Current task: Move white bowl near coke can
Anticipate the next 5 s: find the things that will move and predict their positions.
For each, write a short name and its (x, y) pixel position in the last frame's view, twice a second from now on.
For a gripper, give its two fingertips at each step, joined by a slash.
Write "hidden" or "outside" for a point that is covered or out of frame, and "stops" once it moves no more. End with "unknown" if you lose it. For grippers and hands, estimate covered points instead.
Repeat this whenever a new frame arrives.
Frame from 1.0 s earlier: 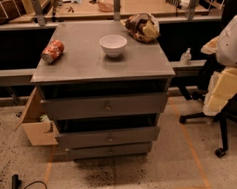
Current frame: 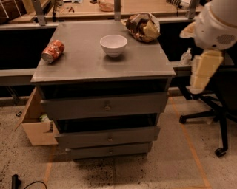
robot gripper: (181, 35)/(196, 91) (154, 31)/(180, 77) (144, 30)/(173, 70) (142, 26)/(170, 68) (139, 25)/(166, 66) (134, 26)/(160, 64) (126, 27)/(153, 63) (119, 29)/(146, 61) (115, 34)/(140, 63) (116, 40)/(132, 63) (117, 47)/(124, 63)

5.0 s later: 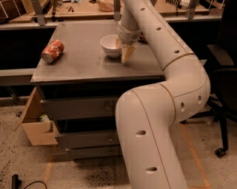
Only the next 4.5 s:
white bowl: (114, 46) (109, 45) (99, 41) (89, 46) (79, 50) (72, 50) (68, 50) (67, 51) (70, 55) (70, 55)
robot gripper: (117, 47)/(124, 63) (114, 45)/(118, 55) (106, 40)/(109, 48) (96, 45)/(100, 54) (86, 49)/(91, 58) (79, 49)/(83, 59) (75, 49)/(79, 59) (72, 49)/(79, 61) (69, 48)/(82, 64) (67, 37)/(96, 66)

